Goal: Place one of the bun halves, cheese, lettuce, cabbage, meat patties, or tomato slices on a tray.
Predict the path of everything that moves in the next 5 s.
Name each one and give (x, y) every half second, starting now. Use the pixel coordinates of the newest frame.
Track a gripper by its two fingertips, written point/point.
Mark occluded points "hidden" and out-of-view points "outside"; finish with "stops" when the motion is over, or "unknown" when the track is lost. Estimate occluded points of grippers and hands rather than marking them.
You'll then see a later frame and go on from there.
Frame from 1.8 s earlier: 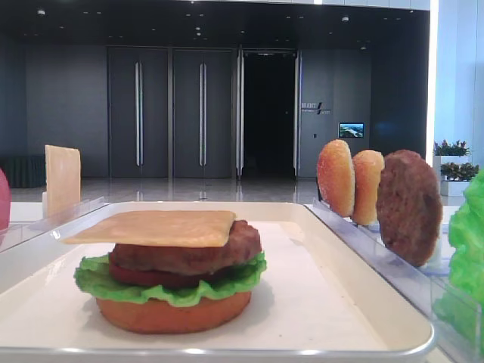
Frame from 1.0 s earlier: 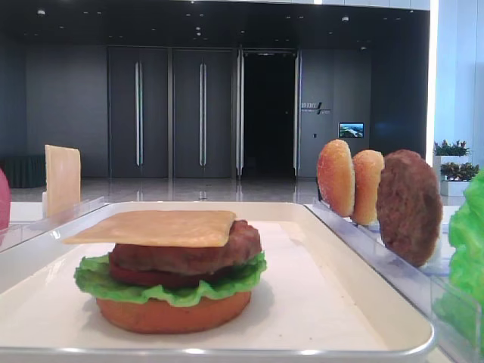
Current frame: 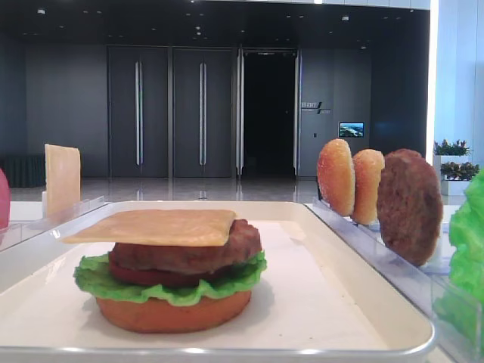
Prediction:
robot's right gripper: outside outside outside (400, 78)/(433, 82) (344, 91)/(375, 96) (319, 103)/(350, 109) (303, 98)/(333, 105) (308, 100)/(338, 106) (307, 132)/(337, 137) (307, 150)/(338, 154) (312, 164)/(340, 167)

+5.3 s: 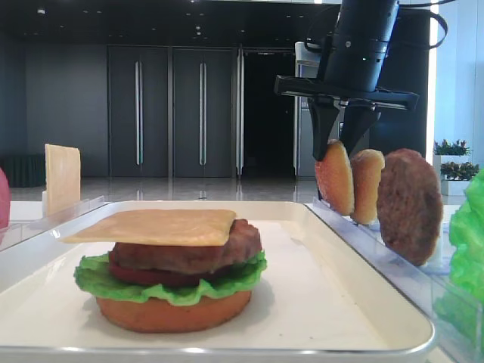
sesame top bun: (335, 177) (328, 157) (318, 132) (300, 89) (271, 41) (245, 44) (219, 48) (185, 65) (164, 120) (161, 147) (161, 146)
robot's right gripper: (319, 164)/(337, 166) (321, 152)/(340, 154) (307, 111)/(326, 116) (283, 65)/(303, 74) outside/(282, 11) outside/(273, 21) outside/(255, 6) (186, 19)/(206, 55) (166, 87)/(186, 120) (166, 102)/(185, 134) (168, 103)/(187, 134)

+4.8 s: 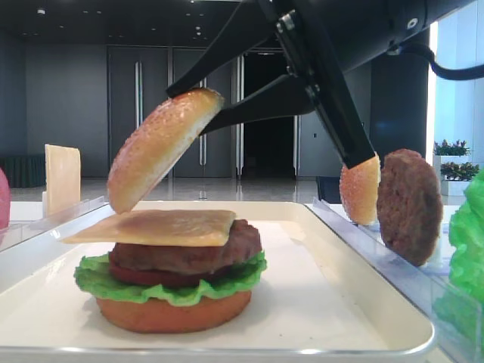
sesame top bun: (163, 148) (159, 143) (158, 141) (149, 153) (143, 167) (144, 170) (147, 173) (155, 176) (167, 180) (185, 192) (191, 203)
yellow cheese slice: (158, 228) (158, 228) (158, 228) (158, 228) (158, 228) (158, 227) (159, 223) (163, 218) (168, 217) (172, 227) (171, 228)
burger stack of bun, lettuce, tomato and patty: (175, 278) (175, 278) (175, 278) (175, 278) (175, 278) (175, 278) (176, 278) (183, 276) (190, 275) stops
robot's right gripper: (167, 104)/(187, 135) (166, 100)/(185, 131) (163, 96)/(182, 128) (157, 104)/(177, 135) (149, 122)/(170, 154) (150, 127)/(172, 159) (156, 129)/(177, 160) (170, 135)/(190, 164) (172, 137)/(197, 173) (192, 143)/(235, 195) (234, 117)/(283, 163)

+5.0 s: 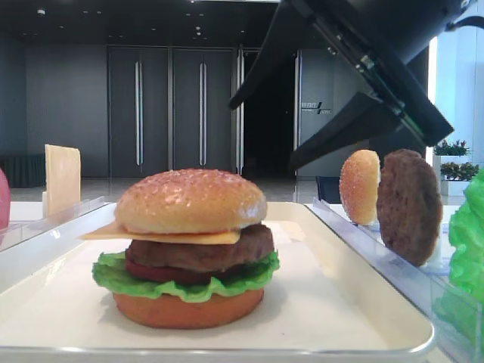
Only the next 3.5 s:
robot's right gripper: (233, 121)/(282, 168) (247, 58)/(295, 104) (342, 2)/(397, 38) outside outside stops

